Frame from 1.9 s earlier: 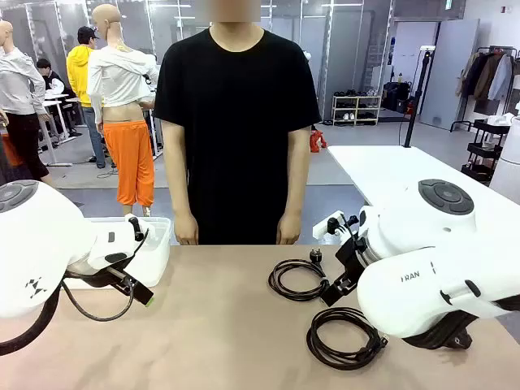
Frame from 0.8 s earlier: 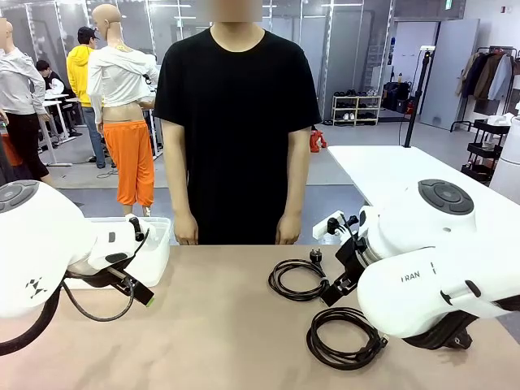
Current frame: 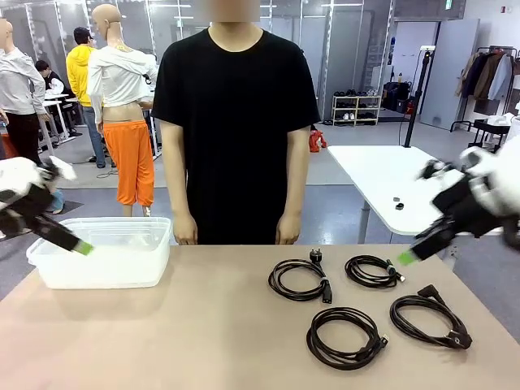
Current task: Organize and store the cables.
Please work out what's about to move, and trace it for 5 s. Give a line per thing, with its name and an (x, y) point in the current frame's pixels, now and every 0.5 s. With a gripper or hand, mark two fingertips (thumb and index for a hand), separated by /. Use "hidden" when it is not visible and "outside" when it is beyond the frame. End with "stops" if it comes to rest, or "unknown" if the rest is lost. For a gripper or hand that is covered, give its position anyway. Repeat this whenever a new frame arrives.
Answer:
black power cable with angled plug: (430, 319) (430, 319) (430, 319) (430, 319) (430, 319) (428, 318) (422, 266) (329, 198) (294, 160) (309, 154) (329, 154)
hand on the left: (196, 242)/(191, 249) (192, 242)/(188, 249) (187, 243)/(182, 250) (191, 242)/(186, 250) (208, 242)/(203, 245) (220, 236)/(214, 237) (220, 242)/(214, 242) (270, 211)/(270, 215) (302, 176)/(305, 182) (329, 155)/(331, 162) (352, 153)/(355, 160)
hand on the right: (277, 241)/(283, 246) (274, 241)/(279, 245) (269, 237)/(275, 240) (340, 229)/(349, 232) (411, 277)/(428, 280) (435, 309)/(456, 312) (432, 256)/(447, 261) (341, 195)/(348, 201) (304, 161)/(310, 167) (323, 150)/(331, 155) (346, 145)/(353, 150)
robot's left gripper: (83, 251)/(65, 235) outside outside outside stops
robot's right gripper: (424, 240)/(407, 258) (511, 244)/(505, 259) outside outside outside outside outside outside (447, 219)/(427, 229) (390, 225)/(362, 229) (375, 237)/(344, 241)

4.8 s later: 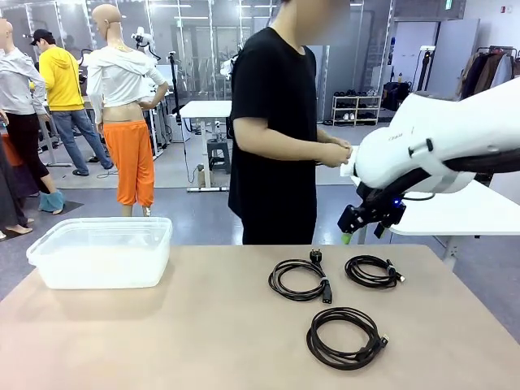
black power cable with straight plug: (300, 278) (300, 278) (300, 278) (300, 278) (300, 278) (300, 278) (299, 279) (295, 270) (273, 263) (231, 267) (211, 281)
black power cable with angled plug: (323, 154) (338, 153) (354, 151) (351, 152) (350, 149) (351, 146) (354, 144) hidden hidden hidden hidden
hand on the left: (348, 149)/(350, 156) (359, 157)/(363, 165) (371, 165)/(377, 174) (366, 167)/(374, 175) (385, 141)/(388, 147) (382, 137)/(385, 145) (382, 130)/(386, 137) (380, 131)/(384, 138) (377, 133)/(381, 139) stops
hand on the right: (343, 145)/(350, 150) (351, 144)/(358, 149) (360, 142)/(366, 148) (358, 140)/(366, 145) (366, 137)/(373, 144) (364, 134)/(372, 141) (365, 129)/(375, 136) (366, 129)/(375, 136) (366, 130)/(375, 136) outside outside
robot's right gripper: (377, 236)/(347, 240) (375, 237)/(344, 241) (372, 243)/(340, 247) (347, 267)/(316, 267) (339, 280)/(308, 279) (325, 286)/(320, 286) (329, 282)/(320, 281) (324, 275)/(318, 275) (300, 249)/(294, 249) (253, 250)/(246, 250) (236, 275)/(229, 275)

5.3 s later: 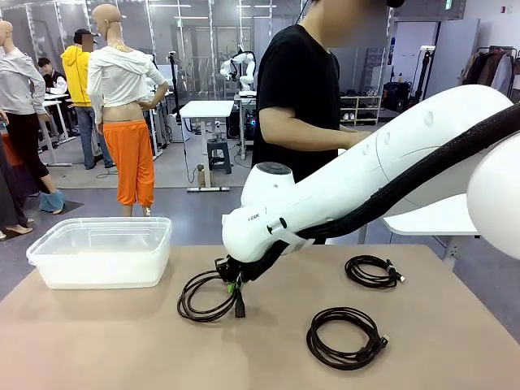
hand on the right: (362, 134)/(370, 140) (363, 132)/(371, 138) (362, 130)/(371, 136) (363, 129)/(372, 135) (369, 129)/(377, 134) (370, 129)/(379, 135) (372, 129)/(381, 135) (374, 129)/(382, 135) (373, 130)/(382, 137) (372, 130)/(381, 138) (369, 132)/(377, 140)
robot's left gripper: outside outside outside outside outside outside outside (8, 244)/outside (126, 267)/(113, 239) (184, 314)/(166, 280) (185, 313)/(167, 280)
robot's right gripper: (238, 289)/(232, 289) (245, 293)/(229, 293) (263, 279)/(231, 279) (322, 240)/(295, 247) (396, 239)/(381, 250) (482, 271)/(473, 283) (492, 269)/(483, 285) stops

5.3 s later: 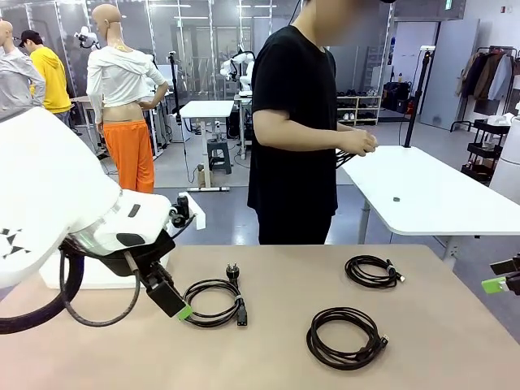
black power cable with straight plug: (213, 300) (213, 300) (213, 300) (213, 300) (213, 300) (213, 300) (213, 300) (211, 300) (207, 287) (178, 258) (152, 245)
black power cable with angled plug: (350, 152) (347, 154) (346, 160) (351, 165) (354, 163) (344, 171) (337, 178) (318, 194) (306, 246) (302, 275) (302, 278)
hand on the left: (372, 136)/(376, 145) (370, 141)/(374, 149) (364, 150)/(368, 158) (355, 161)/(354, 175) (340, 160)/(339, 171) (329, 171)/(327, 183) (319, 176)/(316, 186) (299, 193)/(297, 203) (293, 230)/(293, 242) (290, 257)/(284, 265) (289, 248)/(279, 253)
hand on the right: (366, 133)/(375, 141) (364, 137)/(372, 144) (361, 147)/(369, 156) (360, 158)/(370, 164) (362, 158)/(375, 163) (354, 165)/(368, 171) (343, 174)/(358, 179) (326, 190)/(337, 196) (334, 206)/(340, 211) (338, 215)/(342, 219) (334, 216)/(339, 219)
robot's left gripper: (186, 314)/(168, 280) (239, 308)/(214, 284) (258, 294)/(224, 281) (254, 288)/(218, 286) (255, 295)/(219, 297) (255, 296)/(220, 298) (244, 303)/(231, 304) (239, 303)/(238, 303) (242, 297)/(235, 298) (216, 249)/(209, 247) (180, 244)/(173, 242)

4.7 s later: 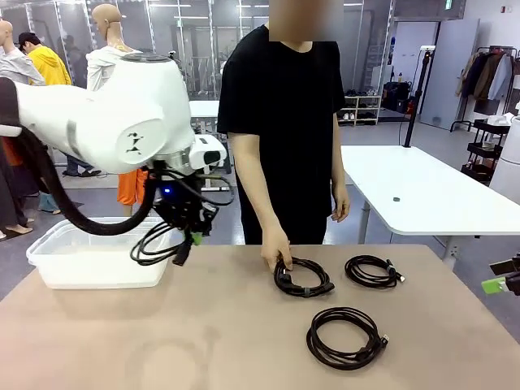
black power cable with straight plug: (160, 242) (146, 246) (140, 234) (96, 207) (75, 215) (81, 236) (98, 242) (99, 253) stops
coiled black HDMI cable: (345, 339) (345, 339) (345, 339) (345, 339) (345, 339) (345, 339) (345, 339) (341, 336) (396, 305) (356, 227) (336, 173)
hand on the left: (288, 263)/(278, 268) (289, 238)/(279, 242) (238, 245)/(231, 254) (251, 246)/(243, 254) (255, 242)/(249, 245) (266, 229)/(260, 231) (258, 208)/(253, 210) (245, 206)/(241, 208) (227, 227)/(223, 229) (259, 239)/(253, 243) (318, 197)/(314, 206)
hand on the right: (336, 217)/(341, 220) (333, 216)/(337, 219) (327, 222)/(332, 224) (332, 227)/(336, 229) (348, 236)/(353, 241) (358, 225)/(362, 233) (349, 310)/(382, 334) (362, 340)/(379, 352) (401, 285)/(415, 285) (351, 220)/(362, 221) (338, 170)/(348, 174)
robot's left gripper: (198, 241)/(191, 239) (183, 244)/(176, 242) (180, 237)/(173, 235) (126, 201)/(120, 200) (104, 210)/(97, 209) (110, 234)/(104, 233) (128, 243)/(109, 239) (127, 239)/(102, 234) stops

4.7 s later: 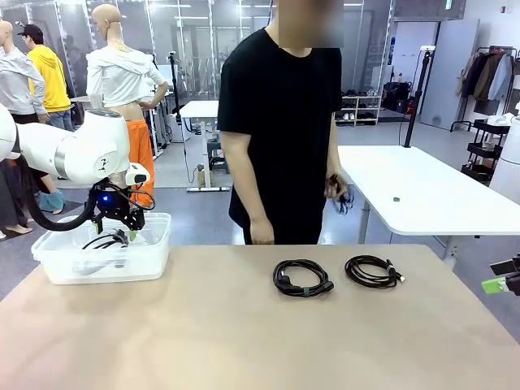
coiled black HDMI cable: (340, 195) (333, 158) (333, 147) (334, 142) (335, 140) (335, 141) (332, 145) (336, 135) stops
hand on the left: (272, 243)/(265, 249) (348, 166)/(346, 178) (361, 145)/(362, 157) (359, 138)/(362, 148) (358, 135)/(361, 144) (357, 136)/(357, 145) (359, 138)/(362, 146) (390, 198)/(396, 197) (372, 173)/(376, 174) (355, 147)/(355, 152) (339, 129)/(338, 135)
hand on the right: (331, 193)/(340, 196) (342, 155)/(353, 159) (349, 142)/(360, 147) (354, 136)/(365, 141) (356, 134)/(366, 139) (356, 135)/(366, 139) (352, 134)/(362, 141) (344, 129)/(352, 135) stops
robot's left gripper: (130, 238)/(100, 231) (130, 238)/(100, 231) (127, 222)/(98, 217) (78, 226)/(55, 221) (0, 261)/outside outside stops
robot's right gripper: (492, 272)/(484, 287) (492, 272)/(484, 287) (492, 272)/(484, 287) (492, 272)/(484, 287) (492, 272)/(484, 287) (492, 272)/(484, 287) (492, 272)/(484, 287) (491, 270)/(483, 287) (402, 231)/(406, 259) (330, 244)/(338, 270) (320, 263)/(326, 287)

